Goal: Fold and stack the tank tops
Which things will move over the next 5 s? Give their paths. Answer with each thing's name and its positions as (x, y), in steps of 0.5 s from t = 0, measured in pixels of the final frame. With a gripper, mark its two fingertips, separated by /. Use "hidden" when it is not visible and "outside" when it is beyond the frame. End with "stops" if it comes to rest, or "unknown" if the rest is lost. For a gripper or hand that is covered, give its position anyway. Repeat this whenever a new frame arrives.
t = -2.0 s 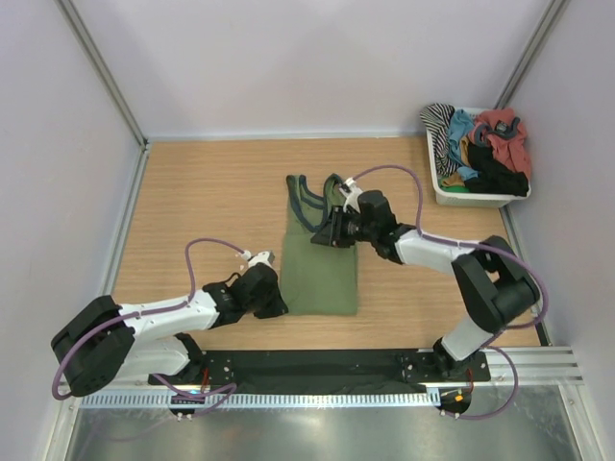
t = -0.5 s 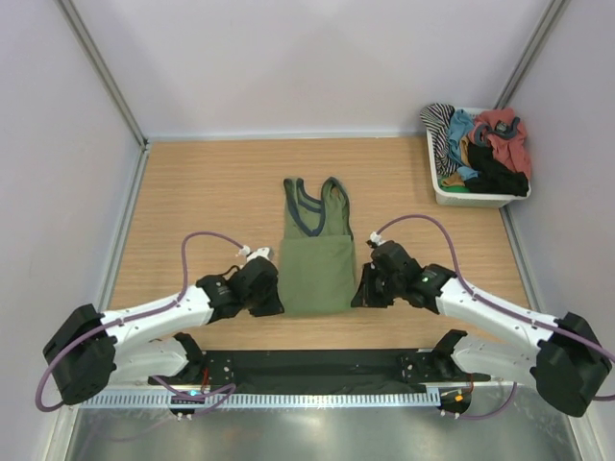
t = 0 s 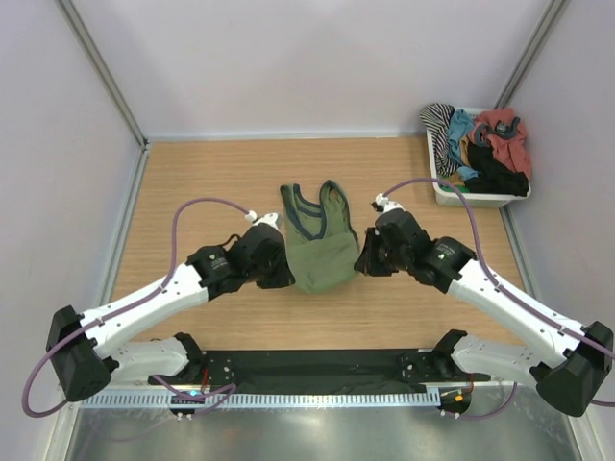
olive green tank top: (320, 240) (321, 227) (321, 216) (321, 205) (319, 200) (319, 199) stops
robot's left gripper: (293, 279)/(293, 279) (286, 241)/(287, 241) (287, 206)/(287, 206) (282, 188)/(282, 187) (273, 184)/(284, 177) (268, 182)/(283, 172) (300, 184)/(310, 177) (290, 180)/(298, 172) (286, 177)/(299, 169) (306, 214)/(316, 206) (292, 225)/(303, 215)
robot's right gripper: (357, 267)/(357, 267) (360, 222)/(360, 222) (353, 189)/(353, 189) (345, 166)/(345, 166) (329, 152)/(343, 159) (339, 162)/(345, 164) (322, 169)/(323, 169) (319, 173)/(319, 173) (330, 166)/(331, 167) (325, 203)/(325, 204) (345, 209)/(346, 210)

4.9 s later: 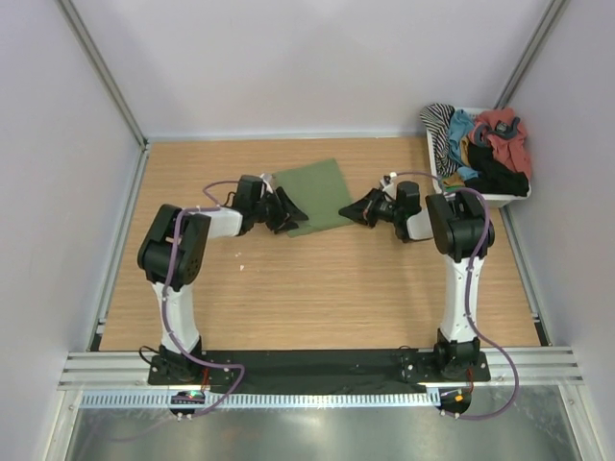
olive green tank top: (316, 197) (309, 200) (280, 201) (250, 202) (226, 204) (226, 204) (226, 204) (221, 199) (213, 193) (207, 186) (207, 186)
robot's left gripper: (297, 225)/(306, 217) (270, 222)/(288, 210) (269, 210)/(283, 202) (267, 205)/(267, 204) (156, 225)/(180, 209) (206, 200)/(237, 186) (236, 231)/(267, 224) (249, 235)/(278, 229) (237, 211)/(265, 200) (269, 239)/(301, 241) (274, 229)/(306, 232)
robot's right gripper: (341, 212)/(341, 212) (353, 194)/(362, 201) (351, 204)/(362, 211) (349, 208)/(359, 215) (345, 209)/(355, 215) (344, 213)/(355, 218) (358, 205)/(372, 210) (359, 205)/(373, 210) (365, 204)/(380, 209) (389, 198)/(405, 205) (383, 200)/(400, 207)

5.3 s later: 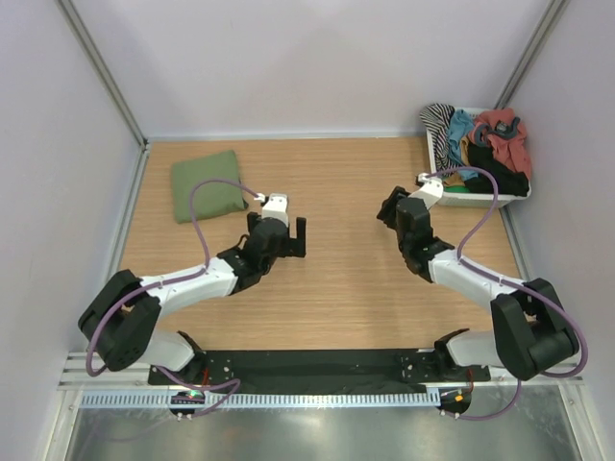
black tank top: (495, 175) (495, 175) (495, 175) (495, 175) (494, 173) (490, 167) (461, 146) (366, 153) (355, 235) (350, 280) (350, 280)
robot's left gripper: (271, 232)/(304, 236) (280, 228)/(312, 232) (281, 228)/(312, 233) (283, 231)/(315, 236) (284, 232)/(315, 237) (284, 233)/(315, 238) (281, 230)/(313, 235) (265, 223)/(298, 224) (252, 224)/(286, 223) (303, 225)/(334, 232) (335, 257)/(357, 262)
robot's right gripper: (385, 202)/(402, 208) (394, 200)/(409, 206) (440, 189)/(454, 200) (477, 171)/(493, 191) (494, 138)/(506, 154) (495, 141)/(495, 141) (436, 109)/(436, 109) (433, 83)/(433, 83) (393, 224)/(404, 229) (403, 252)/(419, 260) (411, 248)/(426, 257)

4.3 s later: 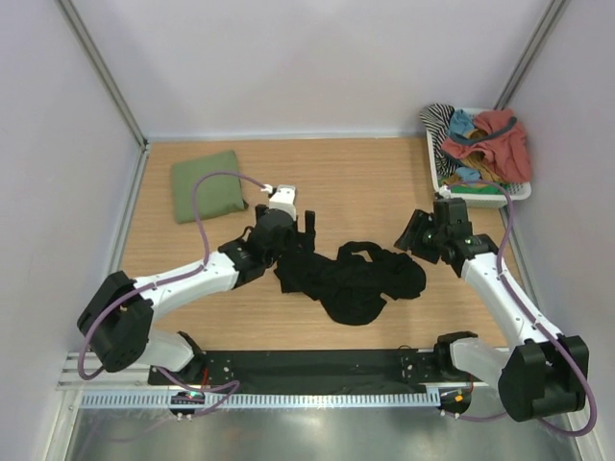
black tank top: (350, 280) (350, 280) (350, 280) (334, 268) (303, 243) (300, 241) (277, 220) (248, 220) (303, 231) (303, 236) (299, 237)
robot's left gripper: (282, 227)/(315, 232) (333, 246)/(358, 252) (343, 247)/(356, 250) (337, 222)/(337, 222) (317, 176)/(317, 176) (315, 176)/(315, 176) (260, 122)/(261, 122) (162, 128)/(162, 128) (197, 162)/(197, 162) (219, 180)/(219, 180) (212, 183)/(212, 183)
robot's right gripper: (397, 244)/(413, 251) (410, 249)/(426, 257) (411, 249)/(426, 257) (407, 250)/(421, 257) (359, 229)/(370, 228) (311, 222)/(324, 217) (300, 242)/(318, 237) (318, 241)/(318, 241) (353, 186)/(366, 187) (350, 256)/(363, 254) (364, 270)/(380, 269)

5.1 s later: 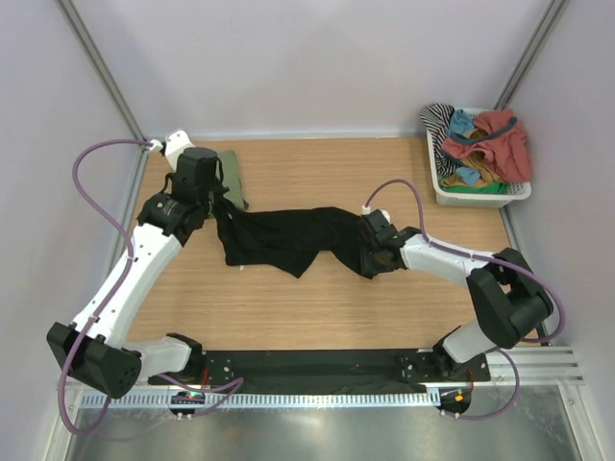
black tank top: (299, 237) (286, 249) (277, 259) (284, 260) (291, 260) (297, 258) (298, 257) stops
robot's left gripper: (213, 183)/(213, 183) (201, 184)/(201, 184) (171, 189)/(172, 189) (204, 200)/(223, 189) (219, 218)/(244, 204) (236, 234)/(259, 222) (247, 237)/(265, 228) (249, 247)/(262, 241) (255, 246)/(255, 246) (254, 238)/(254, 238) (249, 230)/(250, 229)
robot's right gripper: (366, 270)/(375, 270) (367, 261)/(367, 261) (389, 234)/(389, 234) (387, 218)/(403, 227) (396, 231)/(408, 237) (393, 213)/(395, 214) (384, 190)/(400, 201) (403, 207)/(410, 211) (399, 231)/(408, 235) (395, 237)/(403, 241) (404, 220)/(405, 220)

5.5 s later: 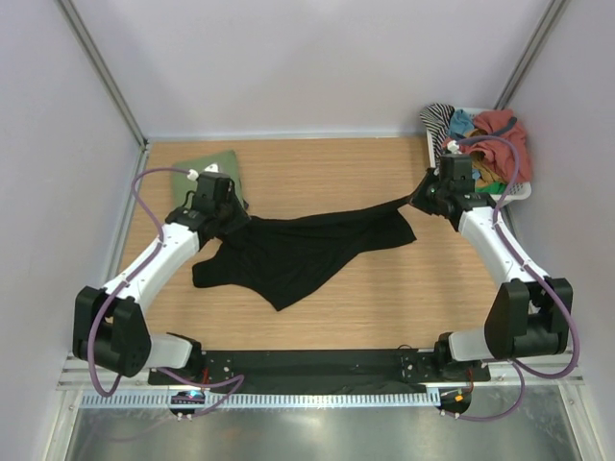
olive green tank top: (207, 186) (207, 186) (207, 186) (207, 186) (207, 186) (207, 186) (207, 186) (207, 186) (207, 186) (204, 186) (191, 187)
black tank top: (300, 250) (300, 253) (300, 253) (300, 253) (302, 213) (303, 211) (310, 265) (323, 267) (328, 244) stops
robot's left gripper: (245, 220)/(249, 218) (252, 234)/(259, 231) (258, 246)/(266, 242) (261, 238)/(262, 238) (237, 165)/(238, 165) (157, 190)/(157, 190) (207, 178)/(207, 178) (260, 191)/(260, 191) (245, 175)/(266, 160) (237, 194)/(251, 183) (221, 188)/(240, 173)
robot's right gripper: (409, 201)/(409, 201) (408, 201)/(408, 201) (407, 201)/(407, 201) (407, 201)/(407, 201) (412, 150)/(412, 150) (461, 174)/(461, 174) (446, 171)/(446, 171) (403, 187)/(403, 187) (405, 164)/(419, 175) (410, 189)/(420, 197) (408, 189)/(421, 198)

